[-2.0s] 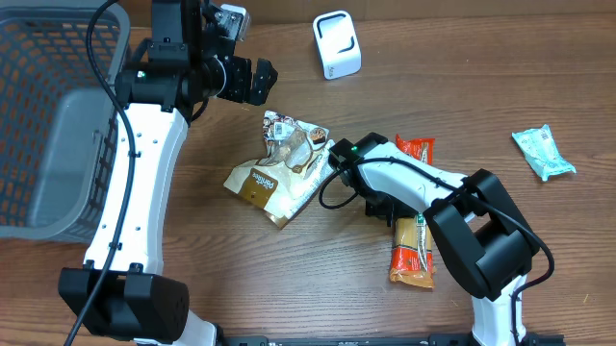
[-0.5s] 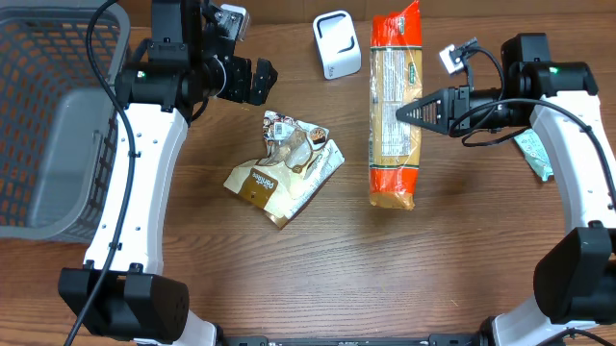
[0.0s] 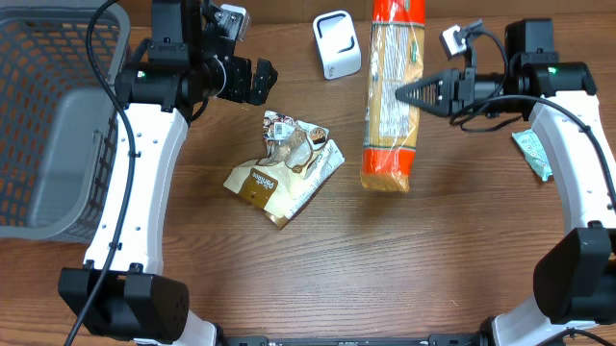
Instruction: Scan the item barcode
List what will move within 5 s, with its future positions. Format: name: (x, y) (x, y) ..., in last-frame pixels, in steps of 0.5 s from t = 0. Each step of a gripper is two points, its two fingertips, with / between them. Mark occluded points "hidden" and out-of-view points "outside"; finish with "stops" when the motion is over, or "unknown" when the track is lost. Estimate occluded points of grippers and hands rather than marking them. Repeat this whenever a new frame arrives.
orange spaghetti packet: (394, 86) (401, 43) (375, 41) (353, 28) (339, 23) (329, 26) (320, 29) (389, 35) (549, 93) (516, 126) (502, 139)
robot's right gripper: (400, 97)/(400, 97) (407, 47)/(407, 47) (376, 51)/(377, 51) (358, 10)/(360, 9) (331, 29)/(332, 27) (328, 30)/(329, 28) (327, 35)/(328, 34) (380, 33)/(382, 33) (547, 105)/(549, 106) (514, 133)/(535, 138) (487, 96)/(540, 110)

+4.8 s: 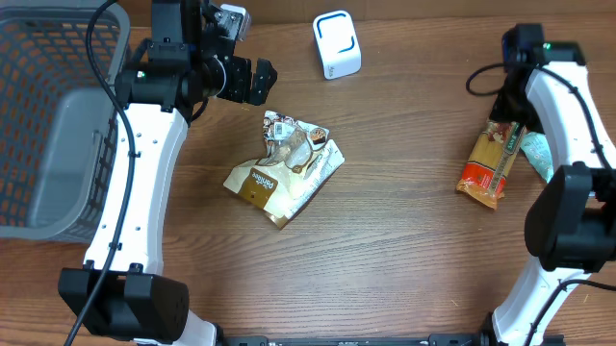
white tube with gold cap: (309, 185) (309, 185) (309, 185) (309, 185) (320, 187) (342, 191) (346, 193) (338, 193) (341, 193) (352, 176) (358, 153)
beige and brown snack pouch: (279, 165) (279, 165) (279, 165) (278, 164) (274, 161) (269, 157) stops
robot's right gripper: (516, 125)/(570, 135) (376, 98)/(419, 111) (300, 183)/(331, 186) (292, 196)/(313, 198) (293, 194)/(309, 196) (332, 205)/(335, 205) (337, 197)/(363, 188) (308, 194)/(335, 186) (289, 227)/(316, 217) (357, 198)/(390, 191) (376, 146)/(405, 151)

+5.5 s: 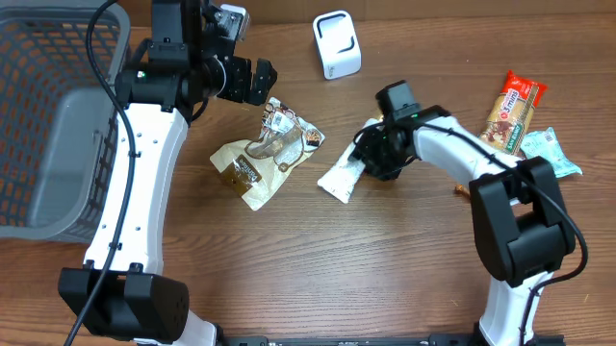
white tube with gold cap: (354, 159) (355, 165) (354, 170) (350, 172) (349, 172) (350, 172) (360, 157) (373, 125) (382, 95) (394, 59) (376, 28)
robot's right gripper: (351, 164)/(366, 174) (370, 174)/(372, 175) (336, 189)/(355, 183) (356, 169)/(390, 167) (341, 191)/(369, 188) (347, 191)/(356, 193) (360, 186)/(361, 186) (367, 139)/(368, 139) (374, 138)/(375, 137) (397, 75)/(399, 75) (377, 46)/(378, 45)

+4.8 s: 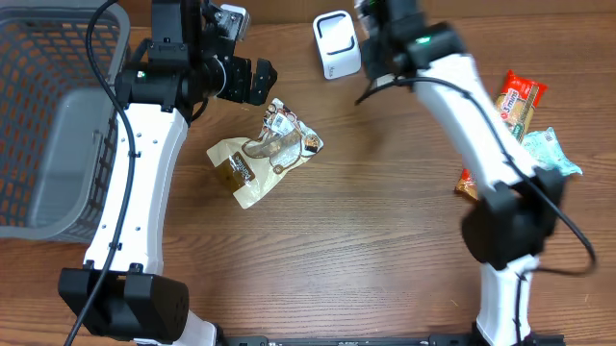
white tube with gold cap: (381, 34) (369, 19) (368, 26) (362, 29) (362, 33) (363, 33) (420, 63) (516, 134) (526, 164) stops
robot's right gripper: (382, 53)/(384, 53) (380, 35)/(381, 34) (381, 44)/(382, 43) (374, 47)/(375, 46) (376, 52)/(377, 51) (374, 55)/(375, 54) (431, 71)/(433, 70) (515, 162)/(516, 162) (504, 169)/(554, 177) (459, 61)/(496, 74) (322, 110)/(346, 113)

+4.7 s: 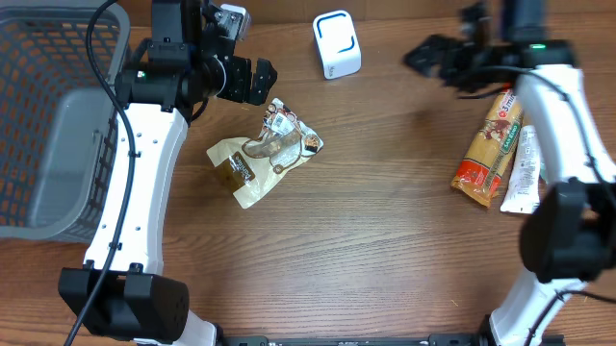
beige and brown snack pouch: (264, 154) (264, 154) (264, 154) (283, 160) (311, 164) (321, 164) (330, 167) (386, 164) (403, 162) (403, 159) (402, 155)
robot's right gripper: (398, 68)/(430, 78) (306, 126)/(325, 128) (312, 142)/(321, 143) (323, 160)/(323, 160) (386, 130)/(407, 130) (319, 133)/(340, 136) (301, 166)/(313, 167) (352, 168)/(374, 167) (377, 137)/(395, 134) (393, 155)/(427, 139) (390, 159)/(417, 147)

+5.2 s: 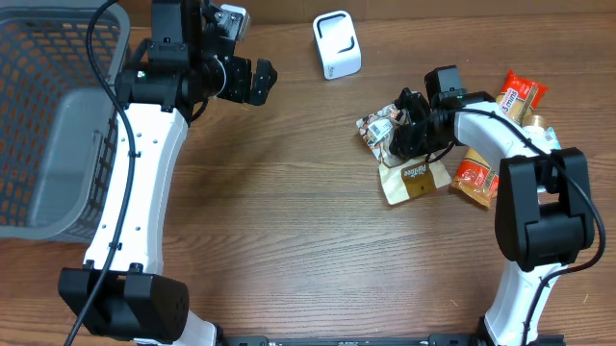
beige and brown snack pouch: (401, 154) (383, 138) (365, 122) (357, 122) (356, 133) (355, 144) (352, 160) stops
robot's right gripper: (394, 154)/(403, 151) (379, 159)/(385, 158) (371, 109)/(378, 107) (369, 108)/(378, 107) (365, 113)/(374, 112) (355, 147)/(363, 146) (349, 158)/(360, 155) (334, 165)/(353, 156) (337, 167)/(365, 154) (372, 169)/(404, 170) (352, 180)/(382, 183)

